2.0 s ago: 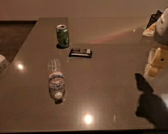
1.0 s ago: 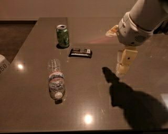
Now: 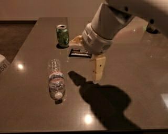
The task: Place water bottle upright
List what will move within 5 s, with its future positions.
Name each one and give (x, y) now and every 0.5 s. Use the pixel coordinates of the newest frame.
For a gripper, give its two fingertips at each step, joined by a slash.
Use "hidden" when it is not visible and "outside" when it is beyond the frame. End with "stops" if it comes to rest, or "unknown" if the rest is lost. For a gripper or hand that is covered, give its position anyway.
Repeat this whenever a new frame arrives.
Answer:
robot gripper: (69, 44)/(96, 83) (59, 48)/(91, 84) (48, 53)/(86, 85) (44, 55)/(85, 83) (40, 57)/(84, 81) (35, 64)/(81, 79) (31, 70)/(78, 78) (31, 73)/(78, 78) (32, 76)/(79, 77) (34, 78)/(80, 77) (37, 82)/(78, 78)

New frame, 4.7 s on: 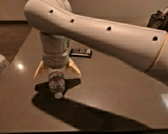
clear plastic water bottle: (56, 78) (56, 78) (57, 79) (56, 73) (54, 67) (53, 64) (54, 62) (54, 61) (55, 60) (62, 57) (69, 53)
robot gripper: (34, 79)/(81, 77) (40, 83)/(75, 80) (48, 85)/(66, 83) (46, 80)/(63, 80) (43, 73)/(60, 80) (41, 65)/(57, 75) (42, 59)/(56, 71) (43, 57)/(57, 71) (43, 56)/(57, 71) (51, 49)/(63, 66) (59, 42)/(70, 62)

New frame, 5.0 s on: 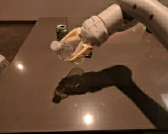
clear plastic water bottle: (69, 53) (72, 51) (72, 50) (71, 53) (67, 58) (61, 65) (56, 71) (54, 75) (52, 79) (49, 80) (48, 82)
robot gripper: (59, 42)/(70, 62) (65, 38)/(73, 58) (67, 36)/(72, 57) (67, 39)/(70, 59) (62, 44)/(65, 65) (56, 51)/(58, 72) (51, 57)/(53, 77) (49, 61)/(51, 81) (48, 65)/(49, 86) (45, 66)/(46, 87) (44, 67)/(44, 88)

